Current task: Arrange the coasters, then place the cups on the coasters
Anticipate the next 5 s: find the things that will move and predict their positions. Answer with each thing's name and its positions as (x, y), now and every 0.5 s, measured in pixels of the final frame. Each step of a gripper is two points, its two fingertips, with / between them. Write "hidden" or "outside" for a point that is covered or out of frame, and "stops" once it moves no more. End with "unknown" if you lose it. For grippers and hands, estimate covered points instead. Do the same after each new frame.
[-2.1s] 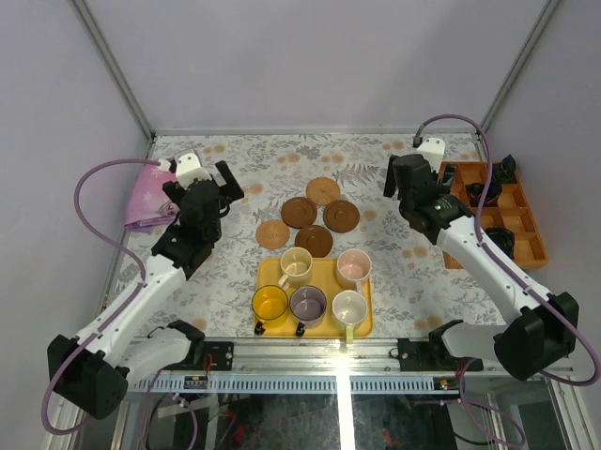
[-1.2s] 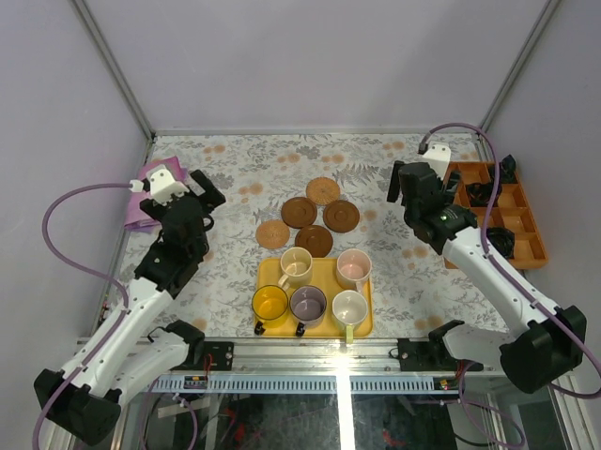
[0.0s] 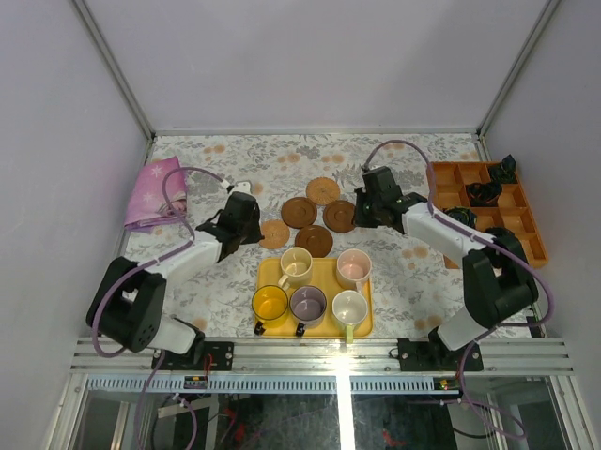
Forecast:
light woven coaster: (272, 233) (272, 233) (271, 233) (265, 231) (250, 229) (245, 228) (248, 226) (249, 223) (253, 216) (256, 210) (256, 210)
dark wooden coaster: (314, 241) (314, 241) (316, 241) (332, 241) (368, 240) (402, 227) (400, 219) (394, 216) (385, 212) (376, 210) (370, 209)
robot's left gripper: (258, 231)/(258, 231) (272, 231)/(273, 231) (277, 231)/(277, 231) (269, 228)/(269, 228) (251, 225)/(252, 225) (244, 215)/(244, 215) (244, 213)/(244, 212) (244, 220)/(245, 220) (250, 225)/(251, 225) (254, 214)/(255, 213) (255, 214)/(255, 213)
robot's right gripper: (353, 222)/(353, 222) (324, 232)/(324, 232) (317, 235)/(317, 235) (335, 240)/(335, 240) (378, 242)/(378, 242) (408, 226)/(408, 226) (404, 217)/(404, 217) (393, 209)/(393, 209) (384, 207)/(384, 207) (373, 206)/(373, 206) (366, 207)/(366, 207)

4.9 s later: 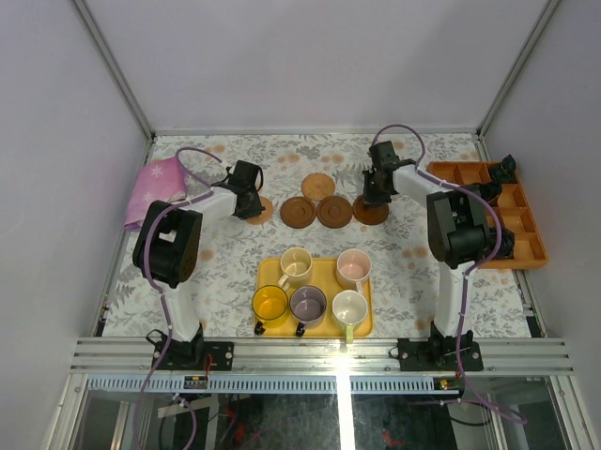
light woven coaster: (256, 210) (255, 213) (256, 213) (256, 213) (256, 213) (256, 213) (256, 213) (255, 213) (251, 213) (243, 213) (243, 213)
light woven coaster: (317, 187) (317, 187) (317, 187) (318, 186) (318, 186) (355, 181) (406, 188) (412, 208) (394, 211) (385, 214) (384, 216)
dark wooden coaster: (298, 212) (298, 212) (298, 212) (298, 212) (298, 212) (298, 212) (298, 212) (296, 212) (286, 213) (278, 214) (278, 214)
dark wooden coaster: (334, 212) (334, 212) (334, 212) (334, 212) (334, 212) (334, 212) (334, 212) (333, 212) (322, 212) (315, 213) (315, 213)
dark wooden coaster: (370, 209) (370, 209) (370, 209) (370, 209) (370, 209) (370, 209) (370, 209) (369, 209) (359, 209) (349, 206) (349, 206)
robot's left gripper: (254, 214)/(255, 213) (255, 215)/(255, 215) (273, 200)/(273, 200) (292, 208)/(292, 208) (290, 209)/(290, 209) (282, 210)/(282, 210) (273, 212)/(274, 212) (262, 211)/(262, 211) (252, 210)/(253, 210) (252, 214)/(252, 214) (251, 208)/(252, 208)
robot's right gripper: (366, 207)/(366, 207) (367, 206)/(367, 206) (349, 172)/(350, 173) (319, 174)/(319, 174) (316, 188)/(316, 188) (360, 176)/(360, 176) (406, 188)/(406, 188) (412, 209)/(412, 209) (390, 212)/(390, 212) (382, 214)/(382, 214) (381, 214)/(385, 214)

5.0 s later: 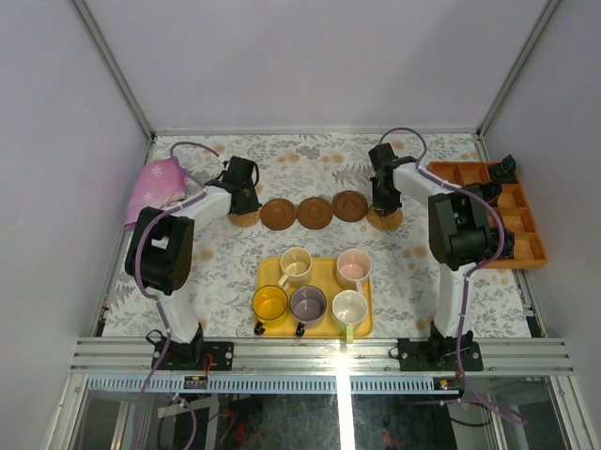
robot's left gripper: (252, 208)/(252, 208) (245, 212)/(245, 212) (233, 205)/(234, 205) (237, 196)/(238, 196) (260, 202)/(260, 201) (279, 213)/(279, 212) (276, 206)/(276, 206) (271, 200)/(272, 200) stops
robot's right gripper: (381, 214)/(384, 214) (374, 196)/(381, 196) (370, 197)/(375, 197) (368, 194)/(373, 194) (366, 193)/(370, 193) (365, 196)/(369, 196) (363, 198)/(366, 198) (341, 198)/(344, 198) (318, 211)/(321, 210) (313, 212)/(316, 211) (309, 202)/(312, 201)

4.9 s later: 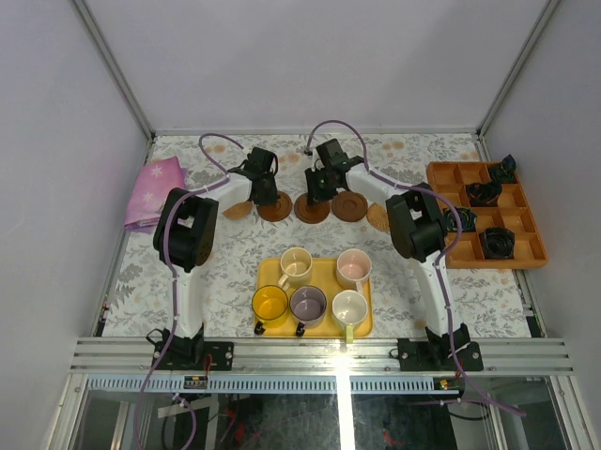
robot's left gripper: (271, 201)/(271, 201) (267, 200)/(268, 200) (263, 197)/(264, 197) (269, 199)/(269, 199) (272, 200)/(272, 199) (274, 200)/(274, 199) (274, 200)/(274, 200) (272, 191)/(273, 191) (272, 190)/(272, 190) (269, 189)/(269, 189) (261, 191)/(262, 191)
robot's right gripper: (309, 204)/(312, 203) (311, 201)/(314, 200) (317, 189)/(320, 188) (335, 198)/(335, 198) (348, 197)/(348, 197) (351, 198)/(351, 198) (351, 201)/(351, 201) (357, 202)/(357, 202) (359, 199)/(359, 199) (367, 172)/(368, 172) (389, 213)/(389, 213)

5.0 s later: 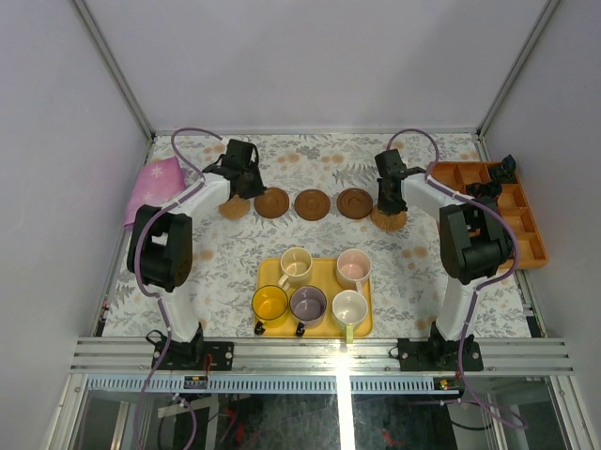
light woven coaster: (388, 217) (390, 215) (396, 207) stops
robot's left gripper: (261, 192)/(262, 192) (257, 192)/(258, 192) (256, 193)/(256, 192) (254, 193)/(255, 193) (253, 194)/(254, 193) (250, 197)/(251, 196) (235, 199)/(235, 198) (232, 203)/(232, 203) (234, 209)/(234, 209) (234, 208)/(235, 208) (224, 188)/(224, 188)
robot's right gripper: (389, 213)/(389, 213) (390, 215)/(390, 215) (396, 207)/(396, 207) (396, 204)/(396, 204) (397, 204)/(397, 204) (403, 185)/(404, 185) (406, 186)/(412, 187) (413, 178)/(413, 178) (414, 166)/(414, 166) (414, 166)/(414, 166) (396, 163)/(429, 165)

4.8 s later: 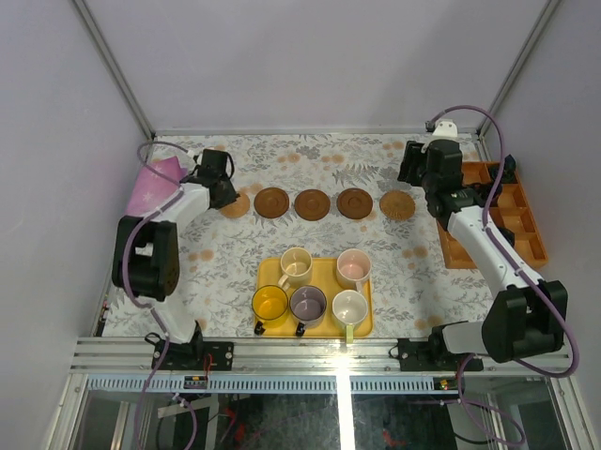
pink cup: (353, 268) (353, 268) (353, 268) (353, 268) (353, 268) (347, 265) (342, 266) stops
robot's left gripper: (229, 200)/(229, 200) (223, 199)/(225, 198) (229, 212)/(249, 207) (234, 216)/(255, 210) (232, 220)/(253, 214) (230, 219)/(252, 212) (231, 219)/(252, 212) (233, 216)/(254, 209) stops
robot's right gripper: (403, 164)/(423, 166) (389, 170)/(421, 172) (366, 223)/(396, 220) (363, 254)/(384, 251) (366, 264)/(376, 262) (363, 254)/(365, 253) (345, 251)/(353, 248) (347, 253)/(371, 242) (349, 283)/(371, 273) (343, 289)/(363, 280) (346, 287)/(357, 282)

